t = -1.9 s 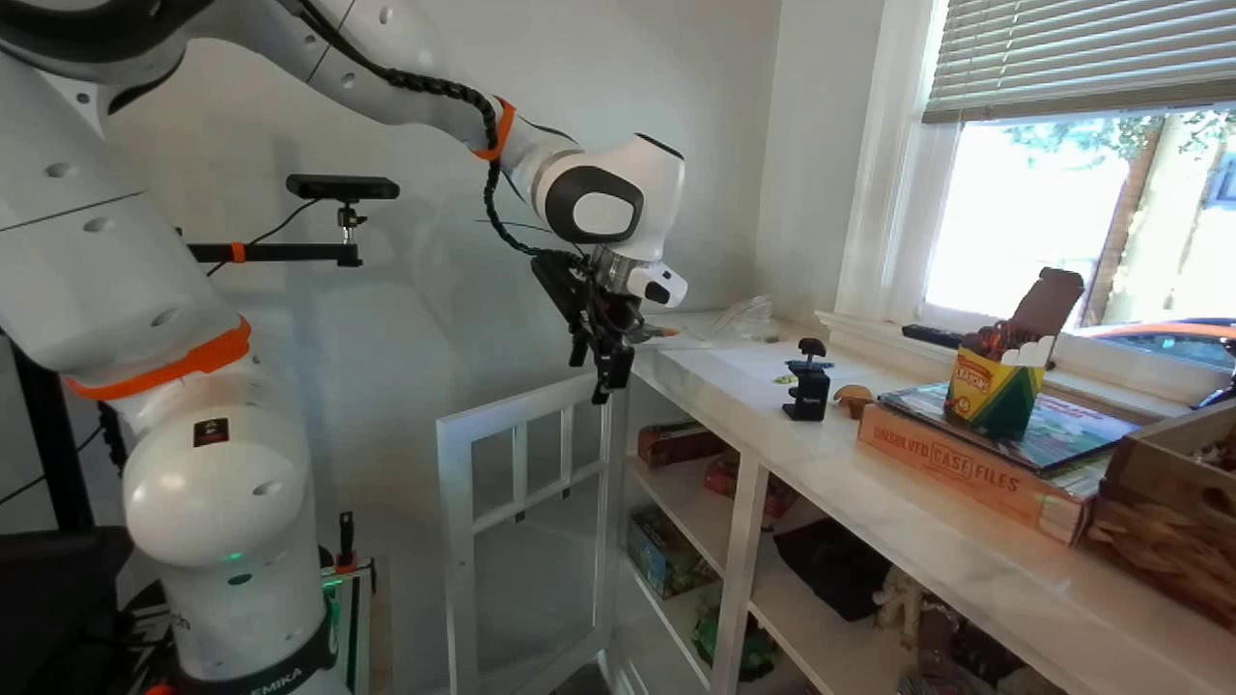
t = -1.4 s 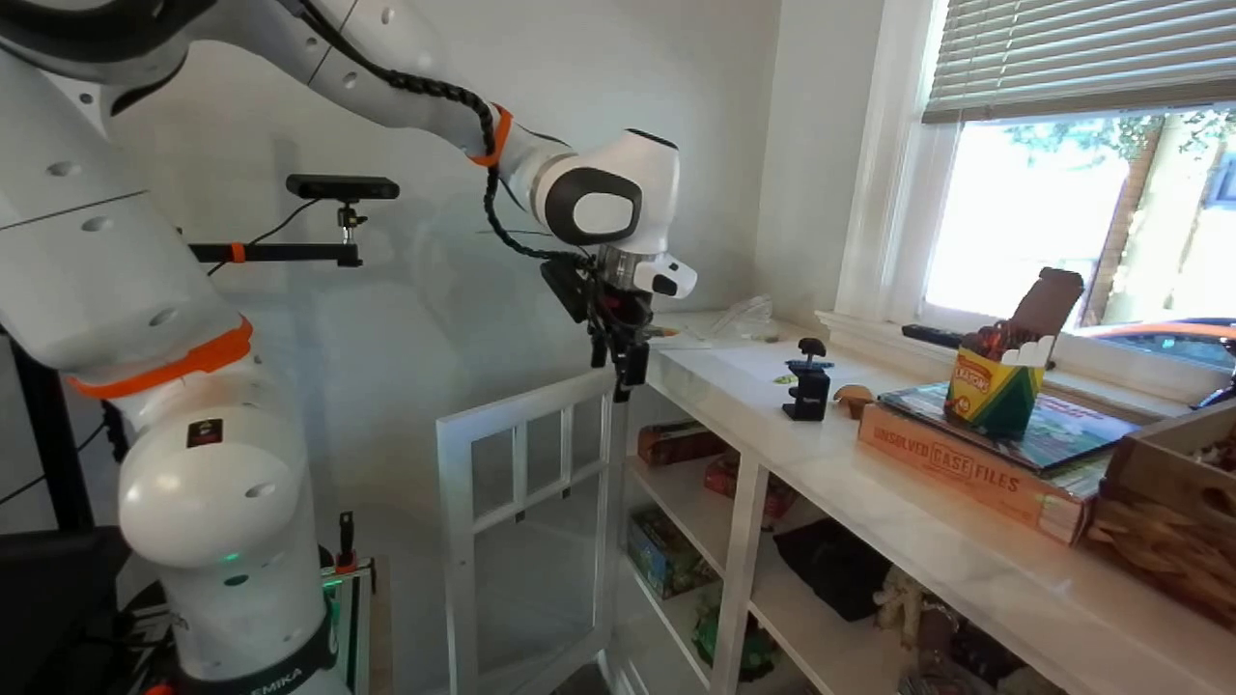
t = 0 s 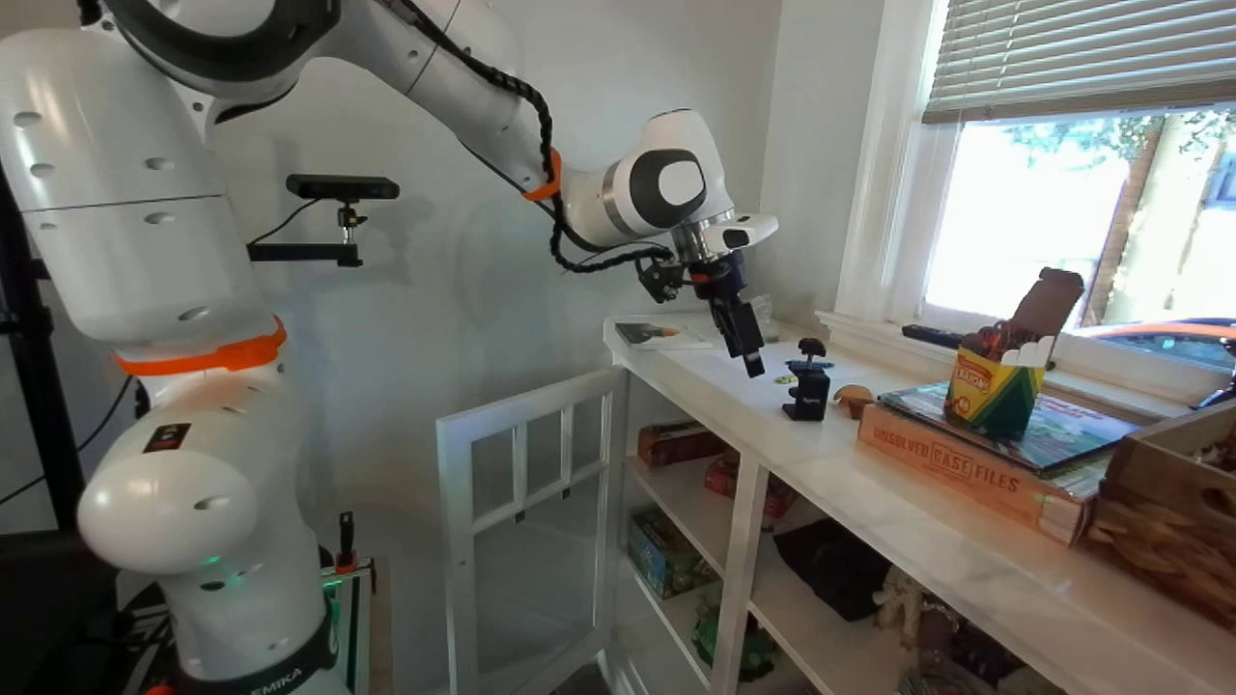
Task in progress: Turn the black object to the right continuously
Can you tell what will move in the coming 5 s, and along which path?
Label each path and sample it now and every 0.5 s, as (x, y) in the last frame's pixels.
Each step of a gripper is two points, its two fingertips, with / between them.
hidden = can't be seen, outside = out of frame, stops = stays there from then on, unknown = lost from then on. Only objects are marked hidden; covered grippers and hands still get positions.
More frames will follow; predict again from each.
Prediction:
gripper: (758, 376)/(739, 359) (773, 371)/(747, 351) (780, 369)/(752, 350) (793, 348)/(752, 336) (815, 347)/(763, 341) (829, 355)/(771, 352) (831, 348)/(772, 346) (832, 350)/(773, 350) (830, 348)/(771, 352) (835, 346)/(776, 351) (824, 353)/(796, 355)

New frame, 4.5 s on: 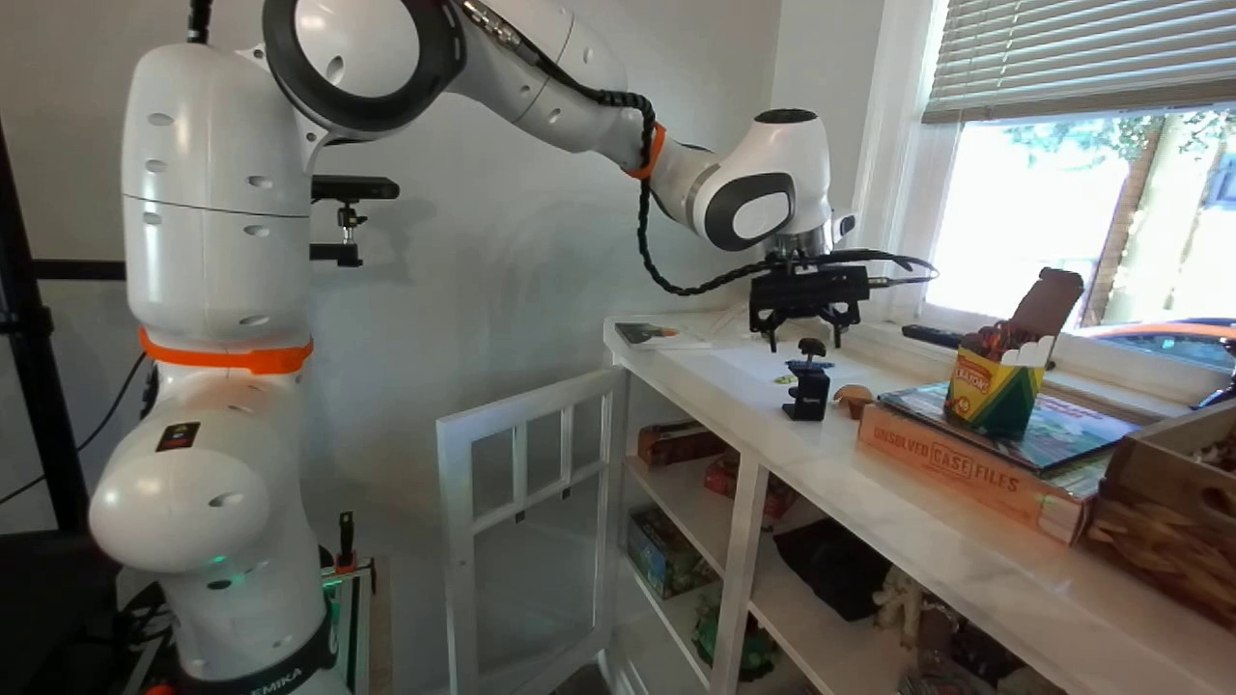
gripper: (835, 346)/(777, 351) (824, 353)/(797, 355) (827, 354)/(803, 357) (835, 357)/(810, 358) (841, 358)/(818, 357) (844, 359)/(823, 356) (845, 360)/(824, 356) (844, 370)/(810, 363) (850, 367)/(802, 358) (858, 351)/(801, 351) (861, 342)/(800, 347)

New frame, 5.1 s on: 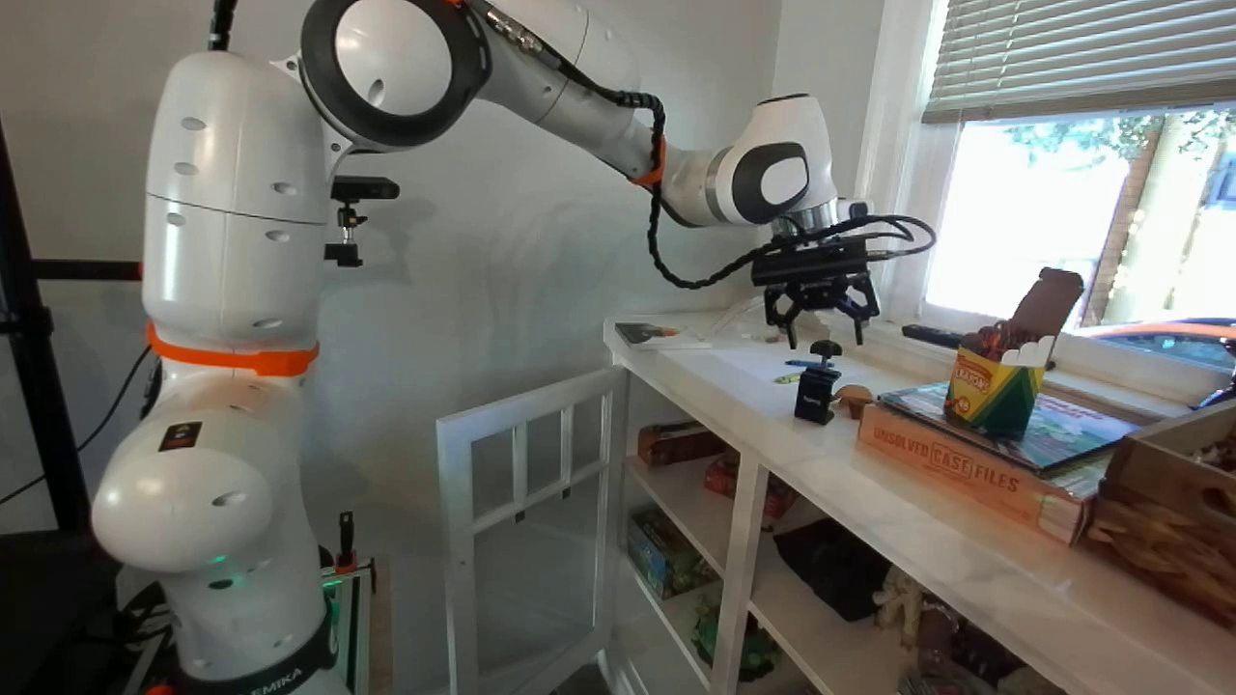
gripper: (860, 343)/(798, 348) (857, 351)/(795, 357) (840, 359)/(803, 363) (833, 362)/(808, 364) (835, 363)/(810, 364) (833, 365)/(810, 363) (835, 365)/(813, 361) (831, 366)/(811, 361) (837, 367)/(795, 360) (852, 350)/(796, 351) (852, 342)/(792, 351)

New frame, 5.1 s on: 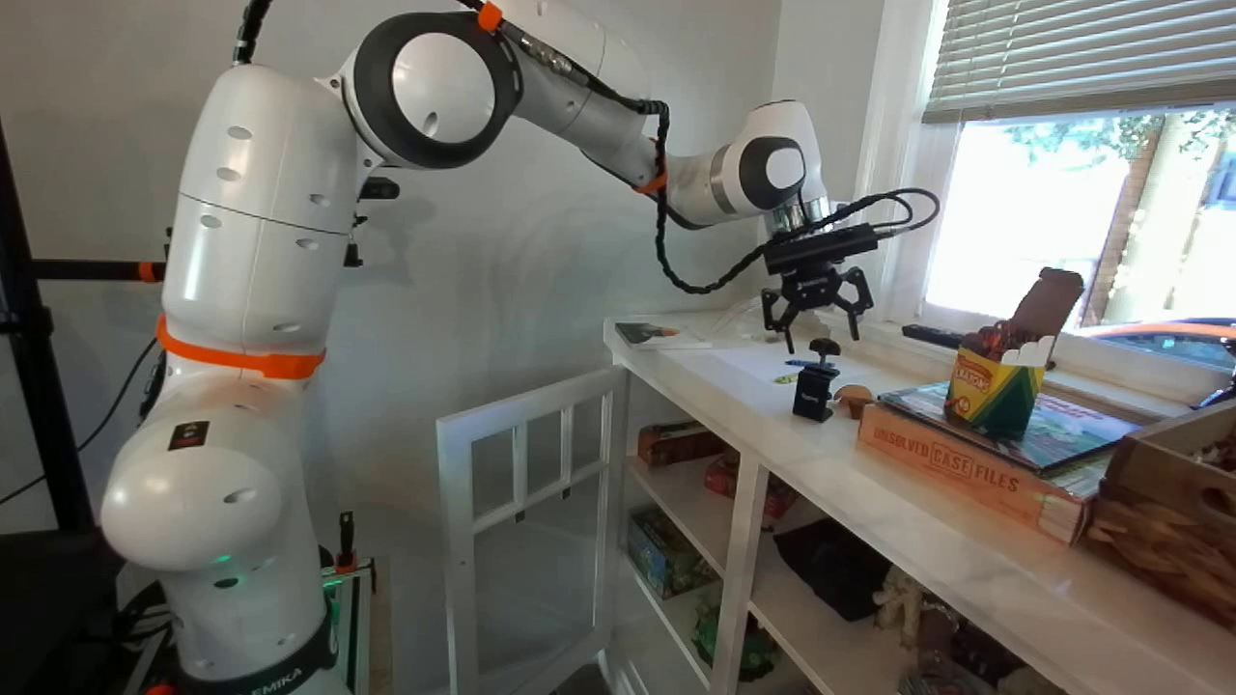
gripper: (854, 341)/(795, 353) (856, 338)/(804, 358) (853, 341)/(810, 363) (848, 353)/(825, 367) (846, 358)/(831, 367) (856, 360)/(836, 369) (852, 361)/(829, 369) (855, 365)/(830, 371) (856, 366)/(830, 371) (849, 366)/(823, 369) (855, 371)/(805, 374)

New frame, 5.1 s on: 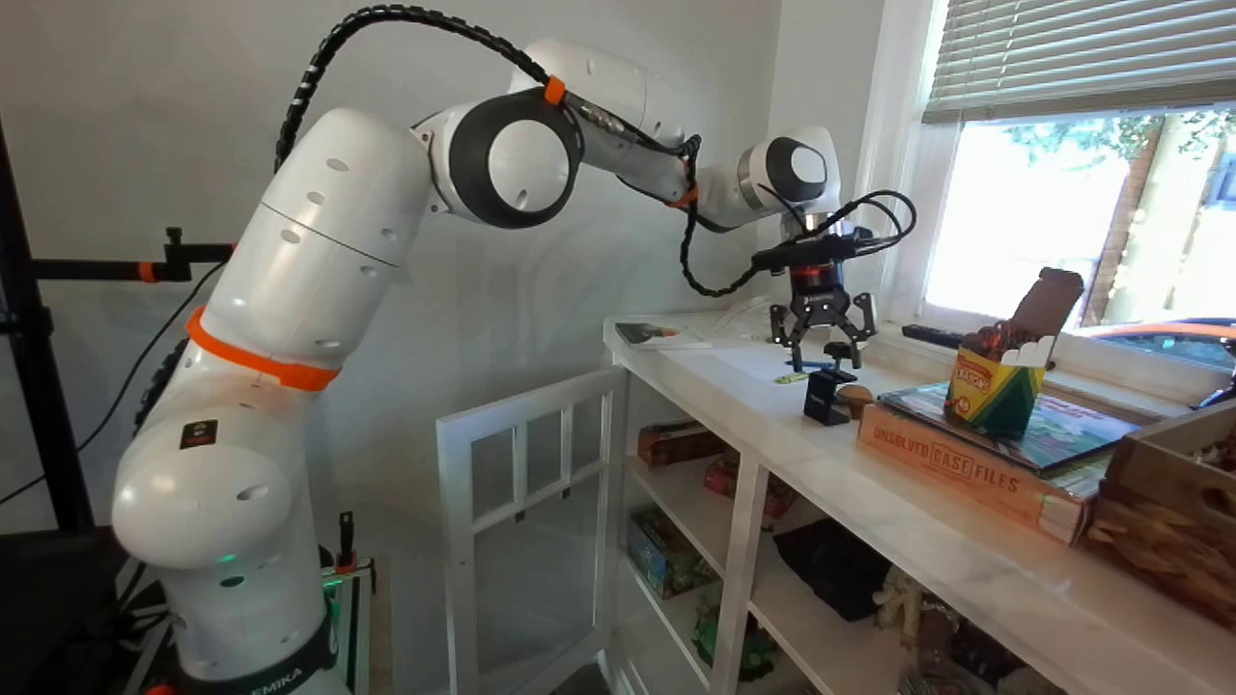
gripper: (857, 370)/(804, 373) (861, 355)/(800, 362) (868, 345)/(810, 358) (867, 343)/(819, 357) (867, 345)/(829, 358) (863, 359)/(840, 367) (860, 362)/(847, 368) (863, 362)/(846, 368) (861, 364)/(839, 370) stops

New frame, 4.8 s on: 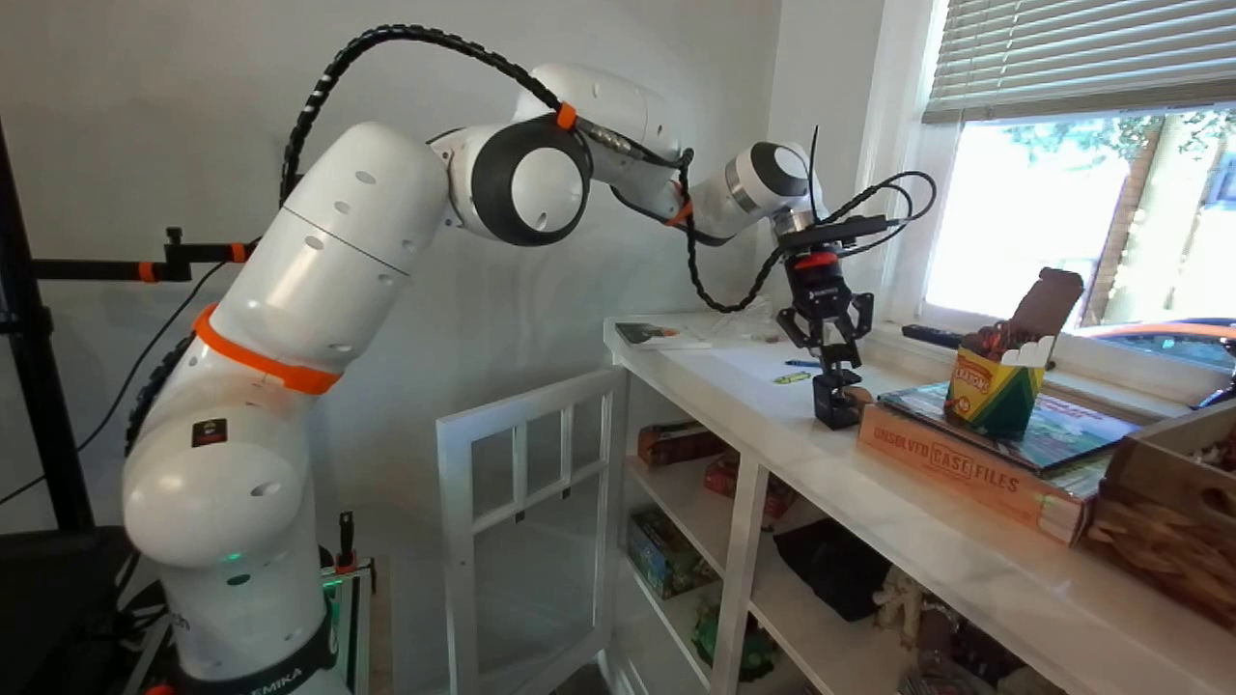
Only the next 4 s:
gripper: (858, 367)/(833, 372) (851, 367)/(825, 371) (853, 378)/(804, 383) (861, 373)/(799, 380) (866, 353)/(805, 364) (859, 321)/(801, 333) (848, 277)/(795, 291) (810, 292)/(767, 298) (784, 291)/(751, 293)

